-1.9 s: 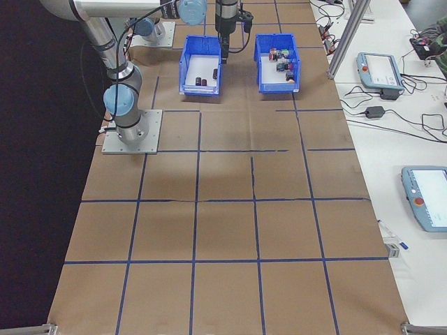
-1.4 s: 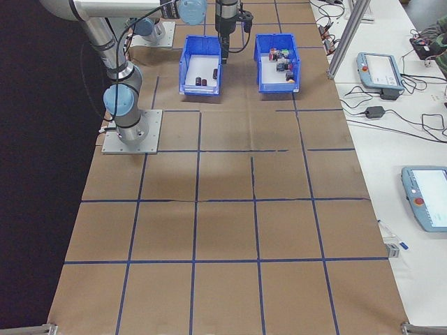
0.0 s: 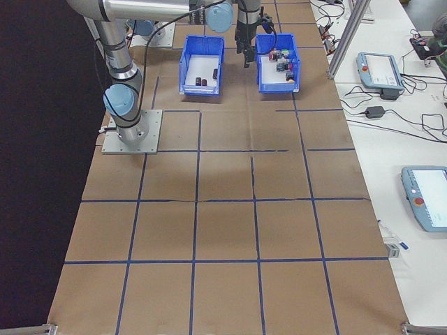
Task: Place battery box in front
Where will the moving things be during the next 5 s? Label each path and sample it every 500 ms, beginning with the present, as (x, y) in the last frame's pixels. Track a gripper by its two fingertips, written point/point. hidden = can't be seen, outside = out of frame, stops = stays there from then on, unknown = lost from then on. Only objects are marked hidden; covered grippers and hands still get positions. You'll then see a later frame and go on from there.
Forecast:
blue bin with dark batteries: (202, 65) (202, 65) (202, 65) (202, 65) (202, 65) (202, 65) (203, 64) (206, 57) (209, 52) (211, 46) (219, 40)
blue bin with colored push buttons: (277, 62) (277, 62) (277, 62) (277, 62) (277, 62) (277, 62) (277, 62) (277, 62) (281, 60) (290, 56) (304, 69)
robot's left gripper: outside outside (187, 17)/(203, 23) (180, 40)/(196, 43) (178, 50)/(194, 52) (184, 57)/(187, 58) (187, 60)/(187, 60) (193, 49)/(193, 49) (195, 38)/(195, 38) (198, 32)/(198, 32) (206, 26)/(206, 26)
robot's right gripper: (240, 54)/(246, 68) (257, 56)/(269, 68) (270, 53)/(287, 60) (267, 42)/(285, 46) (255, 35)/(272, 36) (248, 43)/(264, 44) (250, 53)/(266, 53) (257, 57)/(260, 57) (261, 56)/(261, 56) (270, 50)/(271, 50) (282, 61)/(283, 61)

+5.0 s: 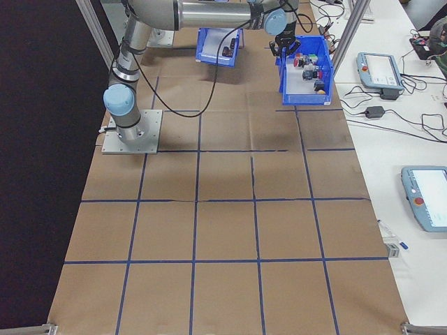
blue bin with dark batteries: (220, 39) (240, 39) (259, 39) (273, 49) (282, 58) (280, 62) (278, 64) stops
blue bin with colored push buttons: (305, 70) (295, 88) (285, 105) (268, 110) (254, 113) (252, 113) (246, 111) (239, 109) (230, 97) (221, 84) (214, 74)
robot's left gripper: (207, 25)/(207, 25) (222, 20)/(222, 20) (238, 28)/(238, 28) (259, 46)/(259, 46) (264, 56)/(264, 56) (259, 59)/(264, 58) (252, 56)/(269, 55) (248, 44)/(265, 44) (232, 18)/(246, 23) outside/(233, 2) outside
robot's right gripper: (283, 63)/(283, 63) (279, 85)/(280, 85) (262, 94)/(262, 94) (239, 100)/(240, 100) (231, 101)/(232, 101) (230, 101)/(230, 101) (225, 100)/(226, 100) (218, 96)/(219, 96) (209, 86)/(210, 87) (201, 76)/(202, 76) (196, 67)/(197, 67)

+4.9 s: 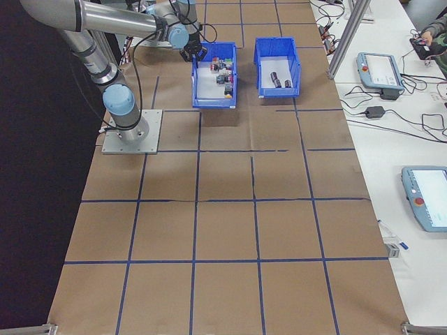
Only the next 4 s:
robot's right gripper: (197, 68)/(198, 68) (192, 65)/(201, 65) (188, 65)/(204, 64) (191, 62)/(208, 61) (204, 57)/(221, 58) (221, 57)/(236, 63) (231, 59)/(238, 70) (238, 54)/(239, 67) (242, 53)/(242, 66)

